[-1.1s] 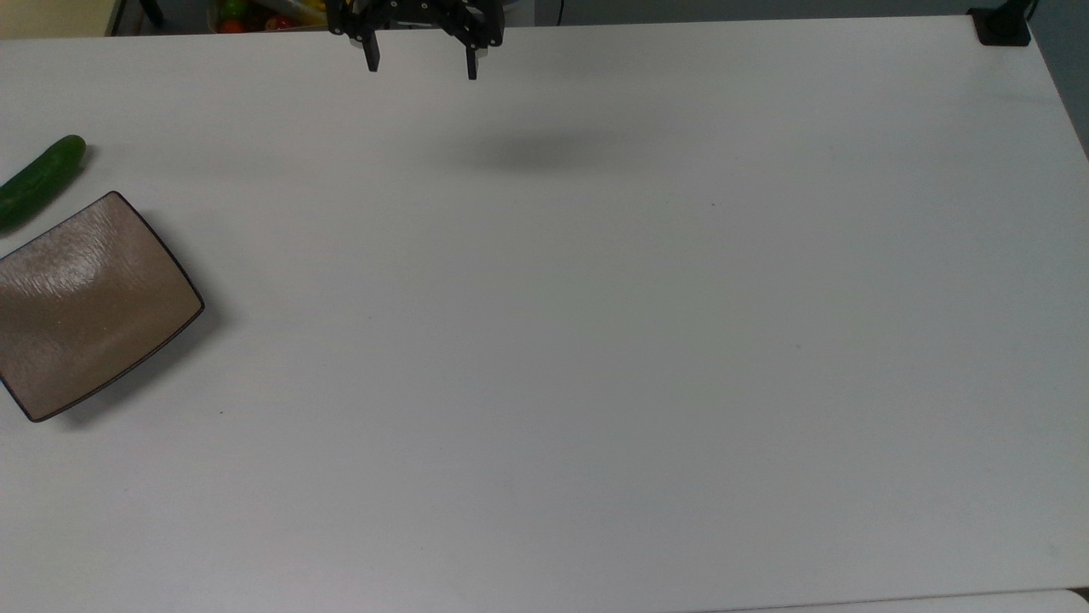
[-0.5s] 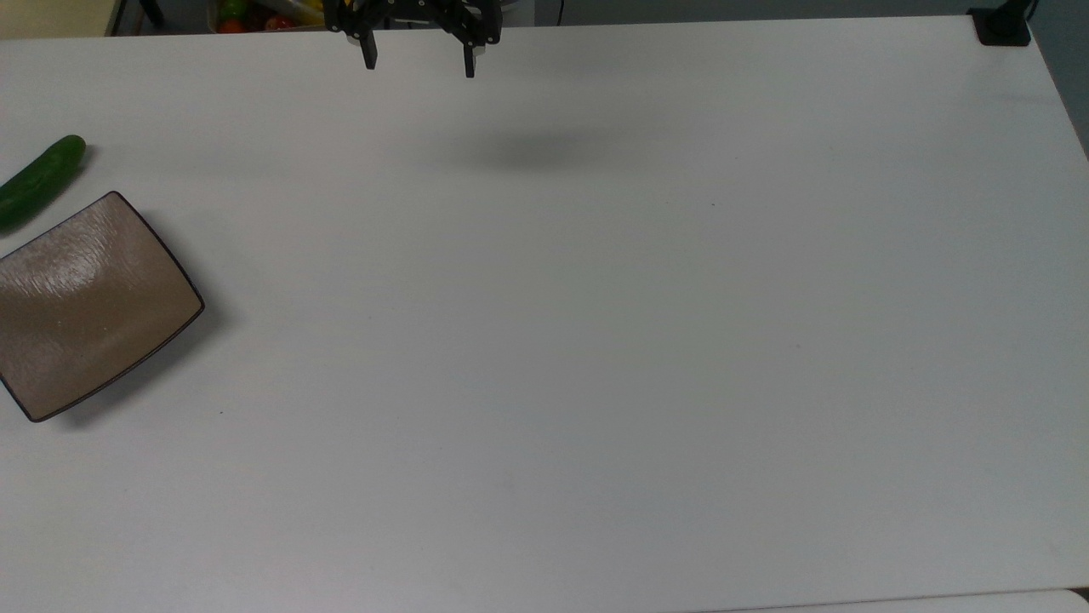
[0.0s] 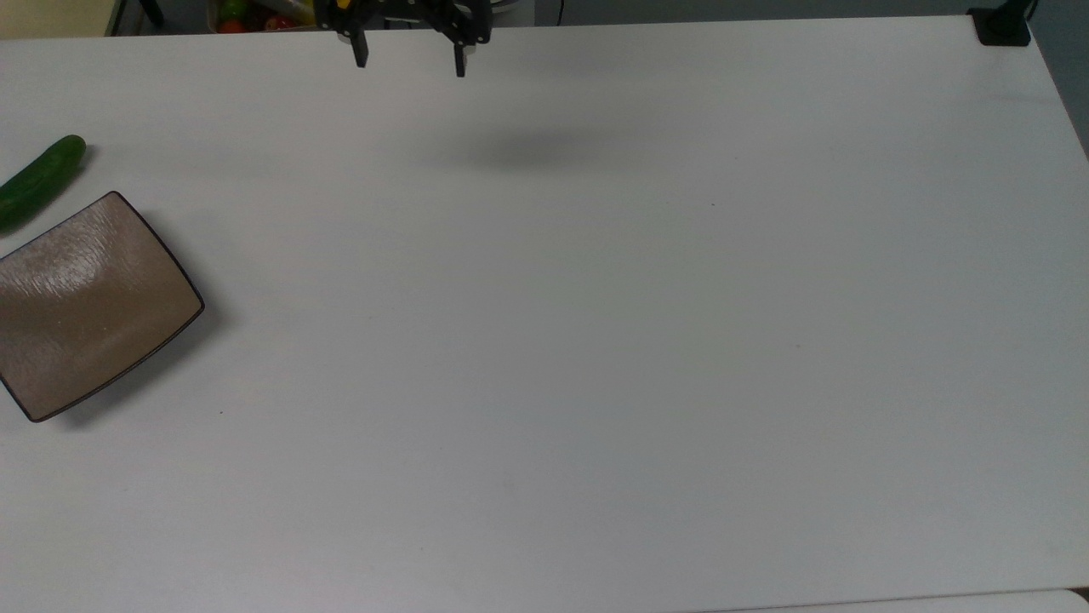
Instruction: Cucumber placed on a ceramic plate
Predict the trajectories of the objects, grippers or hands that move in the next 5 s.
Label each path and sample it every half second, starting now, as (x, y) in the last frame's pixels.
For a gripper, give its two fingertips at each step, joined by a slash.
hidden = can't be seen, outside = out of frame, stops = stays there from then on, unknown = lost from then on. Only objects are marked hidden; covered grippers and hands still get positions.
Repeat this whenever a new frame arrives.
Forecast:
green cucumber: (34, 186) (34, 186) (34, 186) (34, 186) (34, 186) (34, 185) (31, 182) (18, 177) (2, 179) (21, 225) (66, 270)
gripper: (365, 62)/(456, 70) (157, 10)/(236, 40) (46, 84)/(108, 124) (10, 112)/(61, 157) outside/(40, 175) (15, 167)/(64, 209) (24, 183)/(48, 200) (9, 177)/(32, 195) outside (11, 230)/(31, 248) (50, 255)/(78, 278)

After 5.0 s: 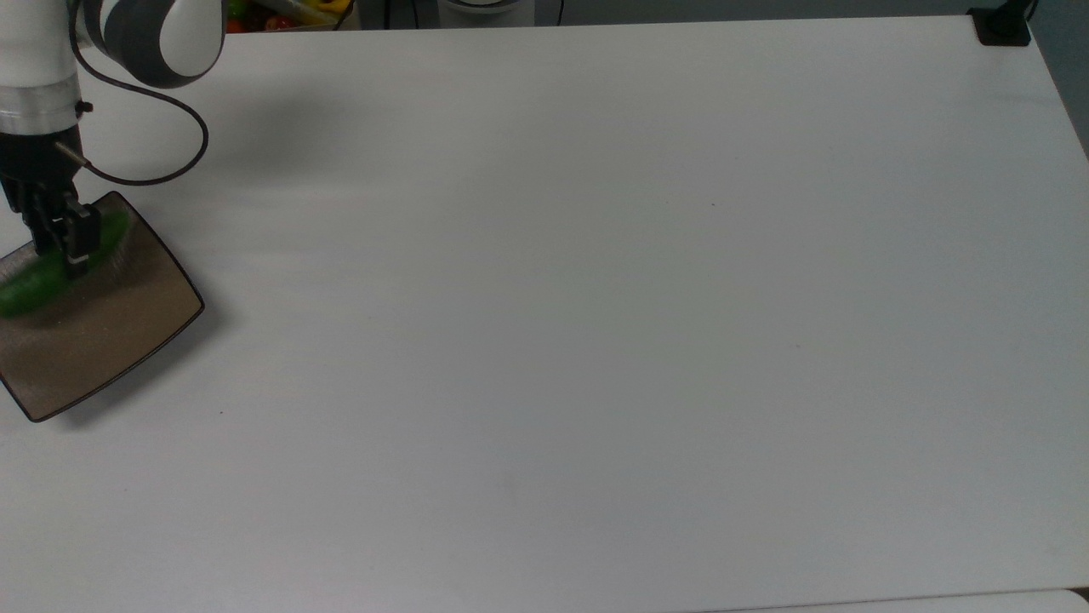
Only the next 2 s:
green cucumber: (61, 266) (87, 290) stops
gripper: (49, 255)/(75, 276) (45, 247)/(87, 281) (37, 238)/(85, 277) (97, 149)/(154, 183) (215, 71)/(294, 93)

